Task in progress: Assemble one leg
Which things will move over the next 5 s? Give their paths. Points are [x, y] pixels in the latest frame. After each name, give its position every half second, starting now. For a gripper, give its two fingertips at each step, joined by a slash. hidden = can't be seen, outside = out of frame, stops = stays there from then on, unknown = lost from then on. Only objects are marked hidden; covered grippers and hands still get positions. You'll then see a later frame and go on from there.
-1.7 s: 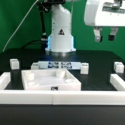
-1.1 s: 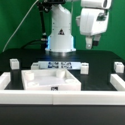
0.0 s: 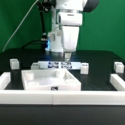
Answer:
white square tabletop: [50, 81] [50, 81] [50, 81] [47, 81] [49, 81] [58, 81] [74, 83] [93, 84] stops
gripper: [69, 62]/[67, 58] [53, 69]/[51, 64] [49, 78]/[48, 71] [50, 77]/[49, 73] [49, 75]/[49, 74] [52, 75]/[52, 75] [78, 76]/[78, 75] [93, 79]/[92, 78] [93, 79]/[92, 78] [94, 82]/[91, 75] [95, 78]/[91, 72]

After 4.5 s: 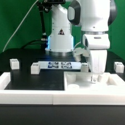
gripper: [94, 82]/[91, 75] [95, 78]/[91, 72] [95, 61]/[94, 57] [93, 61]/[96, 57] [96, 61]/[109, 59] [106, 61]/[123, 60] [112, 62]/outside [109, 61]/outside [112, 61]/outside [112, 65]/outside [110, 67]/outside

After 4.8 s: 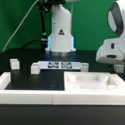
white table leg with tags: [119, 67] [118, 67] [117, 67] [114, 64] [110, 59] [105, 53] [105, 46] [108, 44] [111, 48] [111, 49] [111, 51]
gripper: [111, 66]/outside [109, 67]/[124, 69] [113, 68]/[120, 69] [111, 66]/[118, 67] [104, 51]/[112, 52] [102, 58]/[110, 57] [101, 43]/[109, 42] [105, 42]/[113, 42] [107, 47]/[116, 46] [105, 49]/[113, 49] [107, 48]/[115, 48]

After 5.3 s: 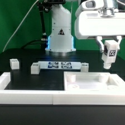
white table leg with tags: [110, 54] [114, 61] [113, 66] [114, 70] [116, 71] [117, 75] [116, 76] stops
gripper: [106, 51]/[114, 51] [109, 58]/[118, 58] [109, 60]/[118, 60] [109, 67]/[118, 67] [112, 69]/[121, 68] [113, 73]/[121, 73] [108, 74]/outside [107, 74]/outside [107, 67]/outside [104, 71]/[124, 68] [104, 71]/[122, 68]

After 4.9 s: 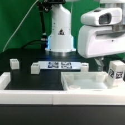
white table leg with tags: [116, 76] [113, 75] [117, 76] [116, 76] [115, 76] [114, 76] [114, 76] [114, 76] [114, 76] [116, 76] [116, 77]
gripper: [103, 71]/[123, 68] [109, 71]/[118, 69] [112, 70]/[123, 70] [111, 70]/[122, 71] [112, 69]/[120, 72] [105, 69]/outside [103, 71]/outside [105, 72]/outside [111, 71]/[119, 70] [112, 72]/[123, 72] [112, 71]/[122, 73]

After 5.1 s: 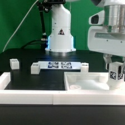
gripper: [112, 71]/[121, 73] [112, 71]/[119, 73] [107, 69]/[124, 74] [105, 70]/outside [107, 71]/outside [108, 71]/outside [112, 71]/[123, 71] [111, 71]/[122, 73] [111, 71]/[118, 73] [111, 70]/[118, 74] [107, 69]/outside

